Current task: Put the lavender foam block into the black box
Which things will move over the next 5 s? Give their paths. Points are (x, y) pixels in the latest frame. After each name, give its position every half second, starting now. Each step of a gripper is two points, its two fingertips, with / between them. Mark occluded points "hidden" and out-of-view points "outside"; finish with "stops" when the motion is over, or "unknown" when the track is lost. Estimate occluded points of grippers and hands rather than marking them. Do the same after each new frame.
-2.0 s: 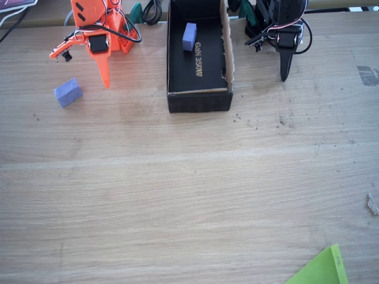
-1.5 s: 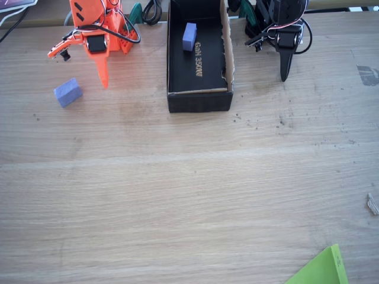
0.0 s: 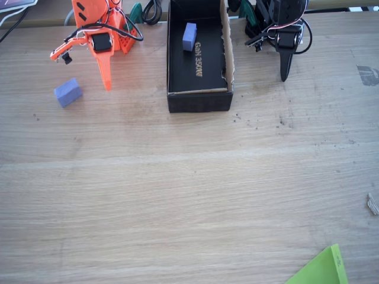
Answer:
left gripper: (108, 91)/(109, 88) (106, 89)/(107, 86) (104, 89)/(105, 86) (102, 88)/(103, 86) (97, 82)/(98, 80) (75, 81)/(76, 78) (63, 72)/(65, 70) (50, 64)/(53, 62) (47, 56)/(50, 54) (42, 53)/(46, 51) (37, 55)/(40, 53)

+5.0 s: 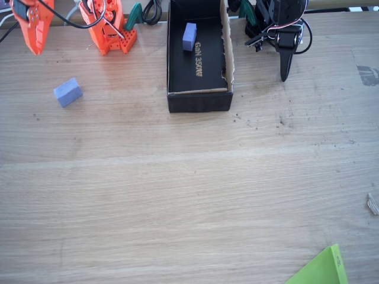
left gripper: (37, 55)/(40, 53) (36, 58)/(39, 56) (40, 53)/(43, 51) (43, 54)/(46, 51) (48, 53)/(51, 50) (53, 53)/(55, 50) (59, 53)/(60, 50) (63, 56)/(63, 51) (63, 75)/(60, 57) (62, 82)/(60, 61) (61, 89)/(60, 65)

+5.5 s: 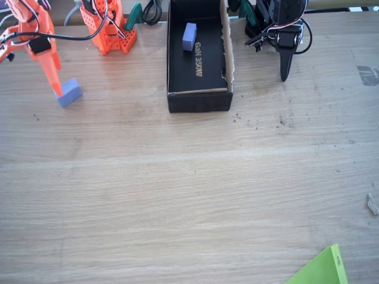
left gripper: (60, 96)/(59, 69) (65, 101)/(63, 73) (65, 106)/(65, 76) (62, 105)/(65, 74) (58, 103)/(63, 71) (54, 103)/(62, 71) (52, 102)/(61, 70) (57, 100)/(61, 69) (60, 99)/(61, 70) (63, 99)/(63, 74) (66, 99)/(64, 79)

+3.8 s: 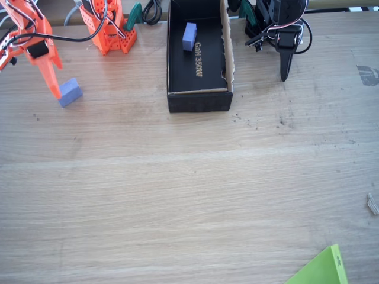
lavender foam block: (68, 92) (68, 91) (68, 90) (69, 89) (65, 73) (61, 60) (62, 55) (82, 56) (126, 57) (164, 47) (183, 43)
left gripper: (59, 99)/(61, 69) (62, 99)/(62, 73) (65, 99)/(63, 77) (67, 99)/(65, 81) (64, 84)/(61, 66) (61, 70)/(57, 52) (62, 66)/(58, 47) (80, 65)/(81, 50) (120, 62)/(132, 56) (158, 53)/(170, 45) (180, 51)/(186, 37)

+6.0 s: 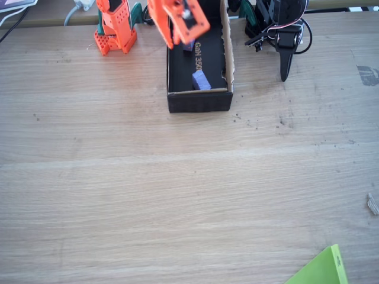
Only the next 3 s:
left gripper: (171, 48)/(177, 43) (131, 60)/(134, 56) (91, 72)/(91, 69) (96, 86)/(97, 83) (99, 92)/(99, 89) (101, 90)/(101, 88) (101, 88)/(102, 86)

